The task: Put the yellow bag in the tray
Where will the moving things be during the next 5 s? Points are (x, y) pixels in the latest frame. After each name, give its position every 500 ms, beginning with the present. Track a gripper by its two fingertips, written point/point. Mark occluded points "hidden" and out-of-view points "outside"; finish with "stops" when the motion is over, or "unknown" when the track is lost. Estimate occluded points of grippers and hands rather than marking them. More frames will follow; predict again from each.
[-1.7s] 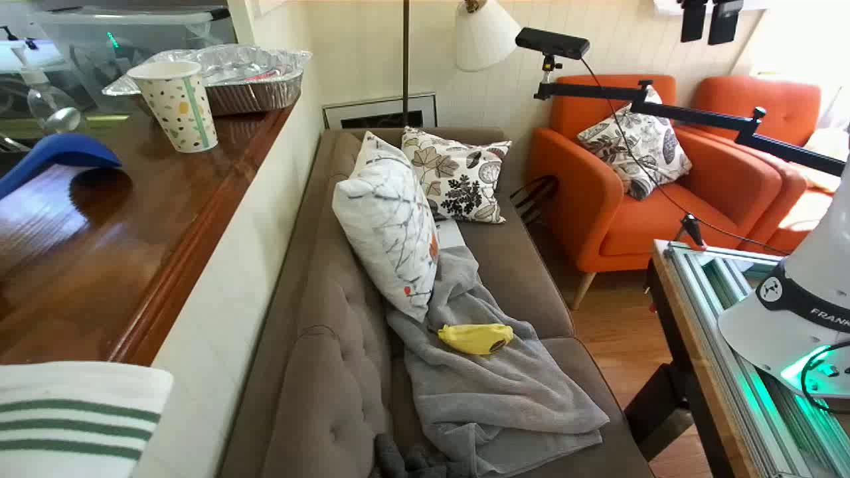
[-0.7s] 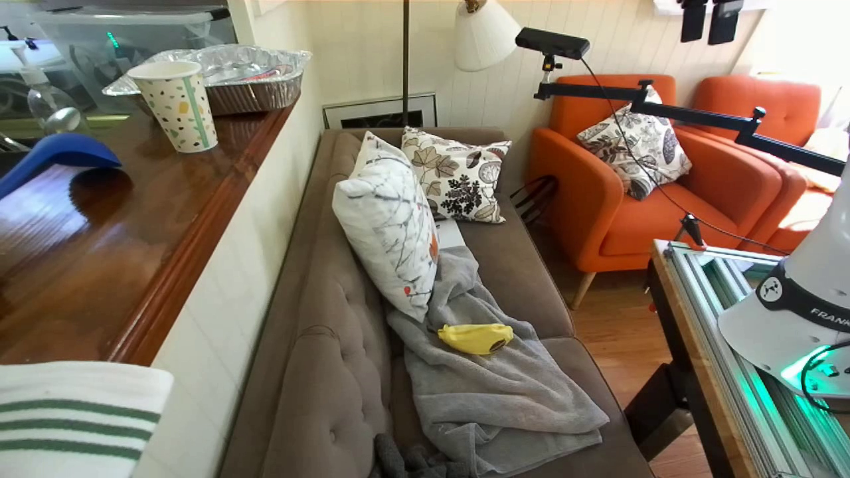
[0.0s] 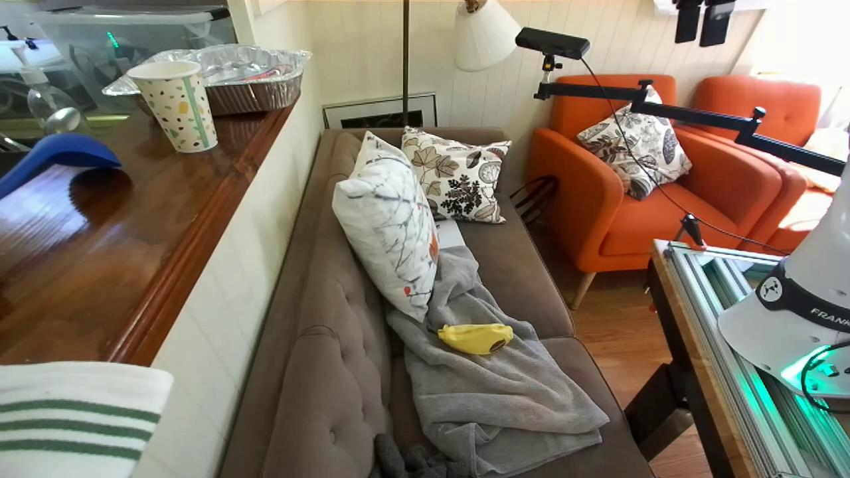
gripper: (686, 41)/(709, 46) (610, 117)/(598, 135) (556, 186)/(527, 206) (541, 226)/(508, 244) (533, 237)/(498, 255) (501, 273)/(466, 286) (492, 289)/(458, 300) (482, 298)/(449, 308) (464, 320)/(433, 328) (445, 323)/(415, 329) (452, 323)/(425, 330)

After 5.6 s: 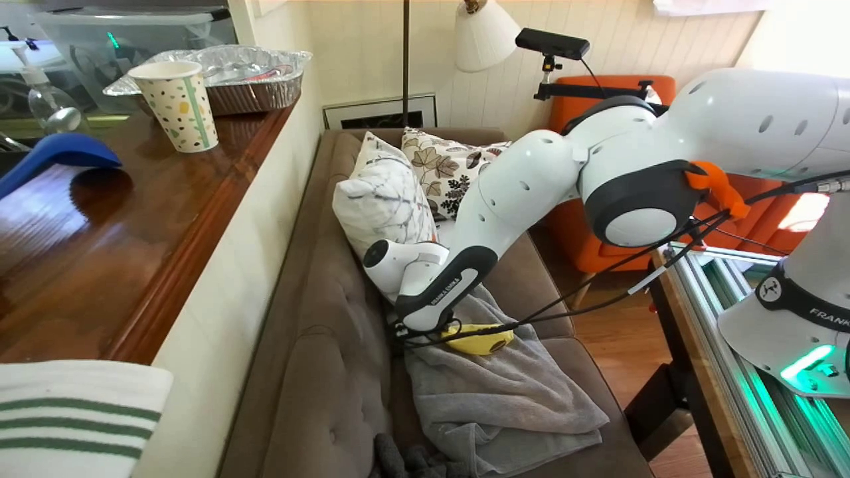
yellow bag: (475, 339) (477, 339) (469, 332) (440, 317) (424, 301) (431, 287) (409, 235) (374, 163) (345, 110) (321, 74) (295, 40)
aluminium foil tray: (212, 78) (212, 78) (212, 78) (212, 78) (212, 78) (212, 78) (212, 78) (212, 78) (207, 79) (197, 79) (188, 80)
gripper: (448, 325)/(440, 327) (447, 326)/(446, 326) (444, 310)/(442, 311) (435, 283)/(434, 283) (444, 264)/(443, 265) (449, 260)/(448, 261) (402, 183)/(401, 183) (358, 66)/(355, 65) (354, 67)/(352, 65) outside outside

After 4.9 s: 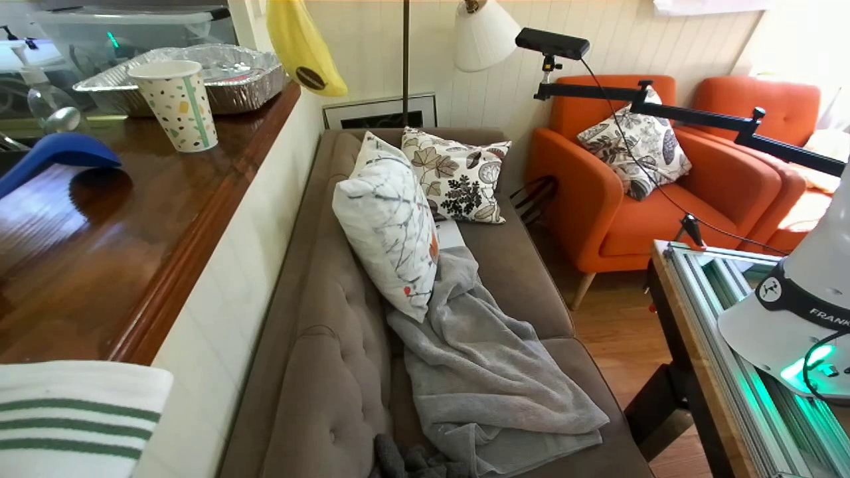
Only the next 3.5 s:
yellow bag: (300, 42) (263, 21) (241, 4) (230, 15) (226, 39) (221, 62) (219, 73) (219, 73)

